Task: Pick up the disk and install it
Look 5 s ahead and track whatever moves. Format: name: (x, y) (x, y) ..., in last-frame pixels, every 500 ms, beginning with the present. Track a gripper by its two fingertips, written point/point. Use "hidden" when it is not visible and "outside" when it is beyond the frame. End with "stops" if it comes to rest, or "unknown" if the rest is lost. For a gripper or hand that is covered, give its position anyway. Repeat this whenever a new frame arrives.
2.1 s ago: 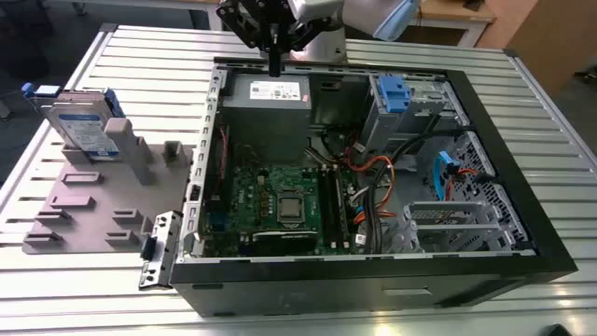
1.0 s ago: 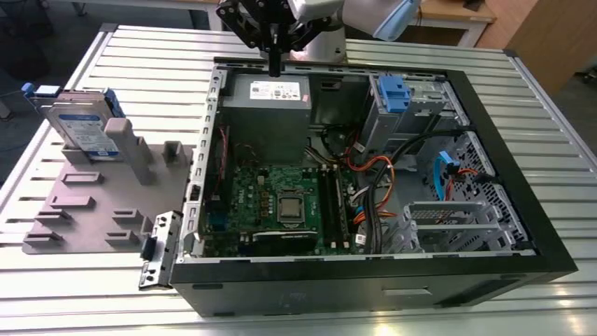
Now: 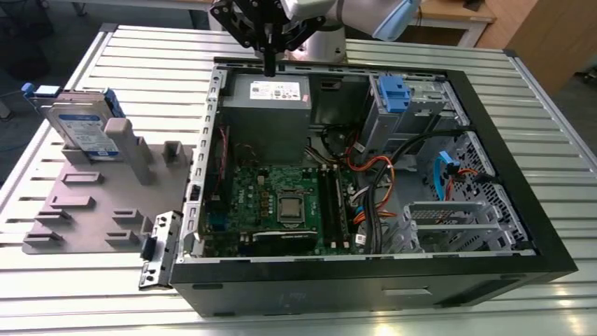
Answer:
gripper: (277, 78)/(276, 78) (276, 78)/(276, 78) (276, 78)/(276, 78) (274, 78)/(274, 78) (268, 78)/(268, 78) (260, 78)/(260, 78) (253, 78)/(252, 78) (246, 78)/(245, 78) (239, 78)/(239, 78) stops

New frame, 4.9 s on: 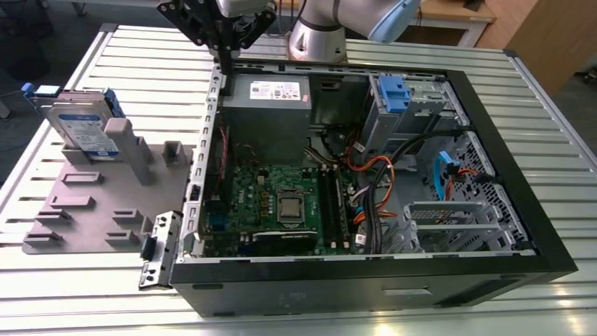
gripper: (236, 78)/(236, 78) (235, 78)/(235, 78) (231, 77)/(231, 77) (225, 77)/(224, 77) (216, 77)/(216, 77) (210, 77)/(210, 77) (209, 77)/(209, 77) (209, 77)/(209, 77) (208, 77)/(207, 77) (204, 77)/(203, 77) (198, 77)/(198, 77)

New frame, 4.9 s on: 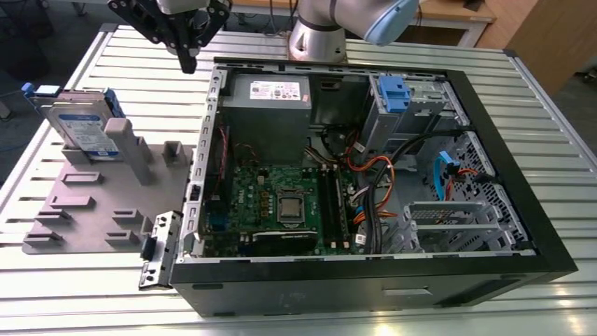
gripper: (199, 77)/(199, 77) (194, 77)/(193, 77) (188, 77)/(188, 77) (182, 77)/(181, 76) (176, 76)/(175, 76) (170, 76)/(169, 76) (163, 76)/(163, 76) (156, 76)/(155, 76) (149, 76)/(148, 76) (140, 76)/(140, 76) (133, 76)/(133, 76)

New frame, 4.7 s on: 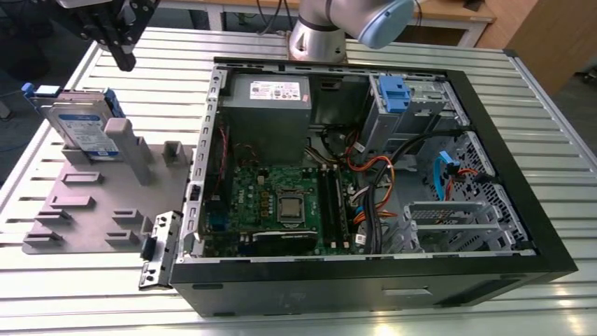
gripper: (137, 76)/(137, 76) (130, 75)/(130, 75) (122, 75)/(122, 75) (120, 75)/(119, 75) (119, 75)/(119, 75) (119, 75)/(119, 75) (116, 75)/(116, 75) (111, 75)/(110, 75) (102, 75)/(102, 75) (91, 75)/(91, 75) (80, 76)/(79, 76)

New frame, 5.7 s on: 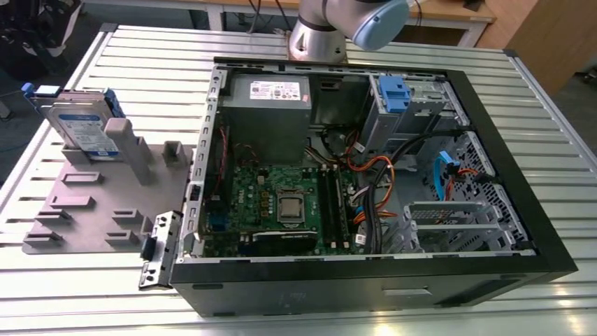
gripper: (73, 80)/(72, 80) (71, 83)/(71, 83) (70, 85)/(70, 85) (71, 86)/(70, 86) (71, 86)/(70, 86) (71, 86)/(70, 86) (71, 87)/(71, 87) (73, 90)/(72, 90) (72, 91)/(72, 91) (73, 95)/(72, 95) (75, 98)/(74, 98)

